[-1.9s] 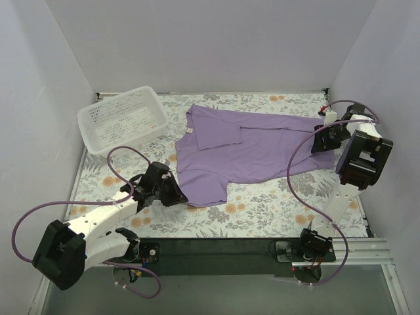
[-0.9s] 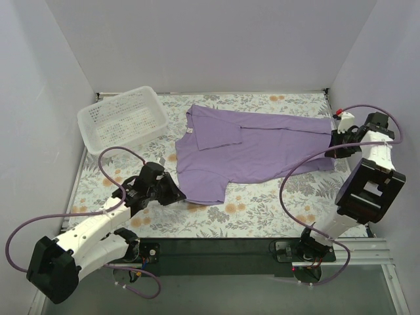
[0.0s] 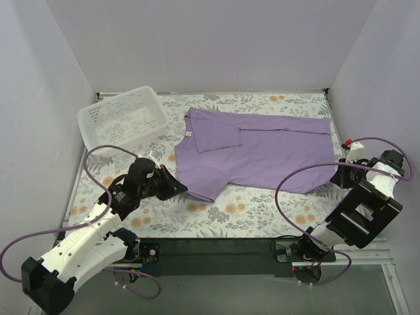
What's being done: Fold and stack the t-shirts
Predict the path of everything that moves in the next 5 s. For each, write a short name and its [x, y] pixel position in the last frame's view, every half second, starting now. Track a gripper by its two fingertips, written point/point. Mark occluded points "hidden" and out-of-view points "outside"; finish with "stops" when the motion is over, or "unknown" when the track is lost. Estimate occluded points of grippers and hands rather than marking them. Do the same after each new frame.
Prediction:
robot's left gripper: [189, 186]/[189, 186] [189, 192]/[189, 192] [187, 197]/[187, 197] [183, 196]/[188, 188] [171, 172]/[184, 162] [160, 170]/[173, 168] [168, 174]/[181, 181] [185, 198]/[191, 208] [187, 210]/[192, 220] [188, 206]/[194, 215] [191, 210]/[192, 211]
robot's right gripper: [332, 180]/[332, 180] [336, 167]/[336, 167] [331, 163]/[331, 163] [330, 170]/[336, 168] [265, 187]/[266, 168] [213, 208]/[207, 195] [209, 200]/[209, 200] [215, 193]/[215, 193] [216, 188]/[216, 188] [215, 182]/[215, 182] [215, 181]/[215, 181]

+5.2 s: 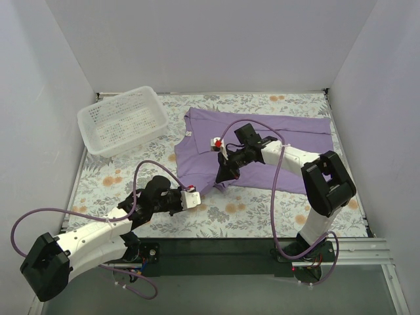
robot's left gripper: [192, 210]/[192, 210] [197, 210]/[197, 210] [203, 195]/[203, 195] [200, 192]/[200, 192] [200, 192]/[200, 192] [199, 193]/[199, 193] [199, 200]/[199, 200] [202, 185]/[202, 185] [202, 181]/[202, 181] [198, 178]/[198, 178] [191, 188]/[191, 188]
robot's right gripper: [216, 181]/[216, 181] [262, 164]/[266, 150] [273, 191]/[275, 177] [245, 199]/[243, 184] [219, 203]/[221, 189] [222, 193]/[222, 193] [217, 173]/[217, 173] [221, 169]/[221, 169] [222, 166]/[222, 166] [220, 190]/[220, 185] [272, 182]/[276, 168]

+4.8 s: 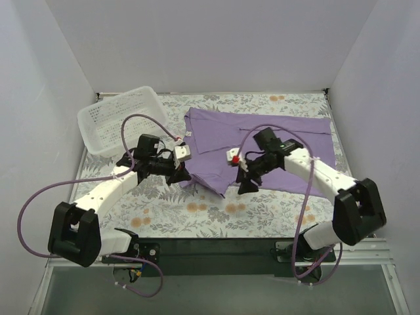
purple t-shirt: [253, 152] [253, 152] [253, 152] [253, 152] [253, 152] [252, 150] [253, 147] [254, 145] [255, 143] stops
robot's left gripper: [193, 185]/[193, 185] [191, 188]/[191, 188] [191, 188]/[191, 188] [192, 188]/[192, 188] [192, 188]/[192, 188] [192, 186]/[192, 186] [194, 171]/[194, 171] [197, 149]/[197, 149] [199, 133]/[199, 133] [198, 125]/[198, 125] [198, 122]/[198, 122]
robot's right gripper: [237, 194]/[236, 183] [326, 196]/[333, 184] [335, 202]/[339, 191] [329, 201]/[331, 196] [333, 199]/[335, 194] [341, 179]/[341, 179] [340, 174]/[340, 174] [338, 170]/[338, 170] [335, 161]/[335, 161] [333, 154]/[333, 154] [330, 151]/[330, 151]

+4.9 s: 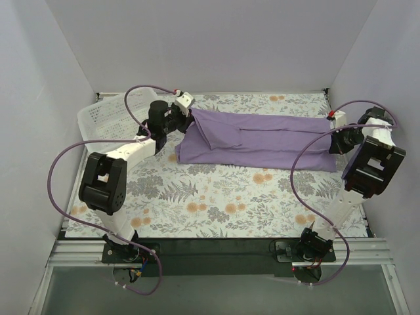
robot's left gripper: [198, 122]/[198, 122] [199, 118]/[199, 118] [200, 114]/[200, 114] [202, 111]/[202, 111] [202, 109]/[202, 109] [202, 113]/[202, 113] [202, 112]/[202, 112] [202, 109]/[202, 109] [204, 107]/[204, 107] [202, 107]/[207, 102] [191, 101]/[199, 92]
robot's right gripper: [330, 152]/[330, 152] [330, 152]/[330, 152] [331, 152]/[331, 152] [332, 151]/[332, 151] [333, 151]/[333, 151] [332, 152]/[332, 152] [332, 152]/[332, 152] [329, 151]/[336, 148] [317, 151]/[327, 149] [304, 158]/[312, 155] [283, 160]/[289, 152]

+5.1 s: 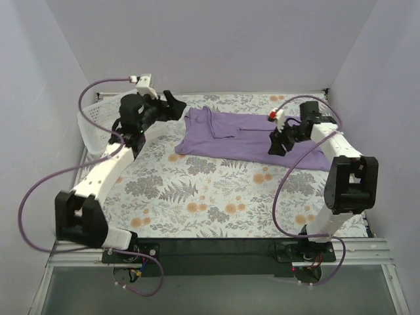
robot's left gripper: [177, 109]/[187, 99] [155, 161]/[168, 155] [154, 161]/[167, 155] [155, 161]/[167, 155] [155, 161]/[167, 155] [155, 161]/[168, 155] [155, 161]/[168, 155] [155, 161]/[168, 155] [156, 162]/[168, 156] [156, 162]/[169, 156] [159, 163]/[171, 157]
robot's right gripper: [268, 153]/[273, 145] [215, 135]/[222, 126] [215, 133]/[223, 125] [210, 135]/[218, 127] [215, 132]/[218, 129] [212, 135]/[217, 130] [211, 135]/[216, 130] [215, 134]/[216, 133] [230, 124]/[230, 124] [239, 122]/[254, 111] [246, 161]/[249, 141]

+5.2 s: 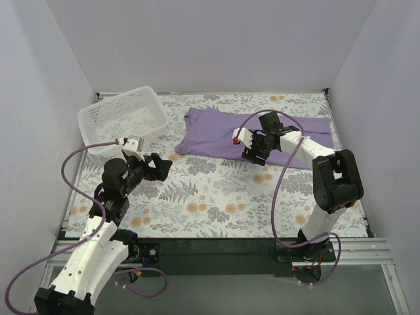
purple t-shirt: [259, 138] [259, 138] [255, 146] [249, 166] [246, 173] [246, 173] [251, 167] [259, 157] stops
robot's left gripper: [161, 164]/[172, 157] [162, 165]/[173, 157] [163, 165]/[173, 157] [175, 175]/[180, 164] [175, 179]/[179, 166] [175, 181]/[177, 167] [175, 181]/[177, 167] [180, 180]/[181, 165] [209, 194]/[213, 179] [252, 191]/[256, 180] [255, 189]/[257, 184]
robot's right gripper: [252, 162]/[255, 148] [254, 161]/[256, 155] [254, 164]/[254, 164] [235, 208]/[233, 193] [236, 130]/[245, 122] [221, 137]/[228, 136] [222, 136]/[222, 136] [247, 112]/[259, 113] [272, 148]/[286, 136] [292, 156]/[308, 150] [290, 157]/[306, 151]

